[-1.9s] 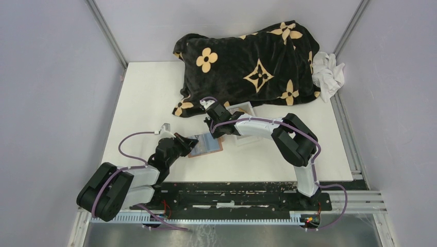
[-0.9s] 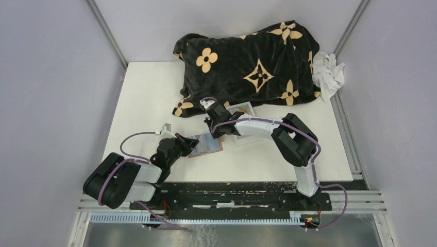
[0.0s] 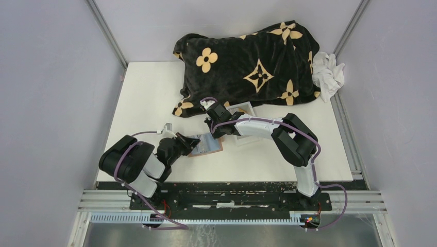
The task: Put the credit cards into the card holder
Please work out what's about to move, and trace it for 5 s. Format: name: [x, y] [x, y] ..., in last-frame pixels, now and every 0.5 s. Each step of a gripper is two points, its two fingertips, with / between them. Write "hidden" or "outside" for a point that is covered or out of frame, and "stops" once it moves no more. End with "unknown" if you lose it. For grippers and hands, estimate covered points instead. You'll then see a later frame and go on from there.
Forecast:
robot's left gripper: [199, 139]/[199, 139] [199, 138]/[199, 138] [200, 140]/[200, 140] [201, 140]/[201, 140] [207, 139]/[207, 139] [208, 140]/[209, 139] [204, 143]/[207, 141] [201, 145]/[206, 142] [194, 148]/[200, 144] [194, 147]/[194, 147] [193, 149]/[193, 149]
robot's right gripper: [213, 135]/[213, 135] [213, 134]/[213, 134] [213, 135]/[213, 135] [213, 135]/[213, 135] [213, 135]/[213, 135] [215, 135]/[216, 135] [218, 134]/[219, 134] [220, 140]/[220, 139] stops

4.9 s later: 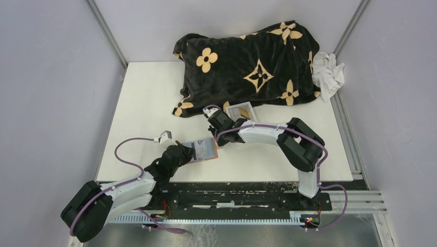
robot's left gripper: [193, 149]/[193, 149] [194, 150]/[194, 150] [197, 152]/[197, 152] [198, 151]/[198, 151] [199, 149]/[199, 149] [185, 146]/[190, 142] [177, 155]/[185, 147] [178, 154]/[187, 146] [181, 153]/[189, 145] stops
robot's right gripper: [218, 142]/[219, 141] [218, 142]/[218, 141] [218, 142]/[218, 141] [218, 142]/[218, 142] [218, 142]/[218, 142] [215, 141]/[220, 138] [212, 142]/[217, 138] [210, 144]/[214, 141] [210, 146]/[210, 146] [216, 145]/[216, 145] [218, 143]/[218, 143]

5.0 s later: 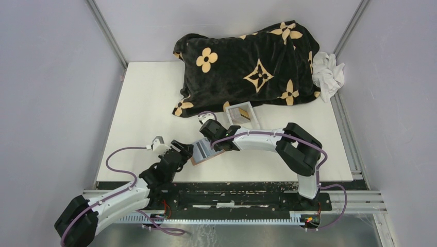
robot's left gripper: [183, 153]/[192, 146] [184, 153]/[192, 145] [187, 152]/[195, 145] [190, 151]/[197, 144] [194, 147]/[202, 140] [200, 142]/[208, 135] [198, 142]/[205, 135] [196, 144]/[203, 137] [196, 148]/[200, 144] [197, 148]/[197, 148] [197, 150]/[197, 150]
robot's right gripper: [218, 143]/[218, 143] [220, 140]/[221, 140] [221, 140]/[222, 139] [220, 140]/[221, 140] [220, 141]/[221, 140] [220, 141]/[221, 140] [213, 145]/[214, 144] [209, 148]/[209, 147] stops

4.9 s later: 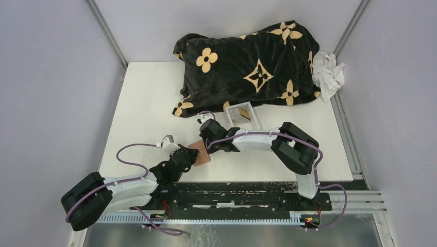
robot's right gripper: [206, 150]/[206, 149] [211, 150]/[213, 149] [208, 148]/[218, 142] [210, 147]/[216, 142] [210, 148]/[214, 146] [209, 148]/[213, 146] stops

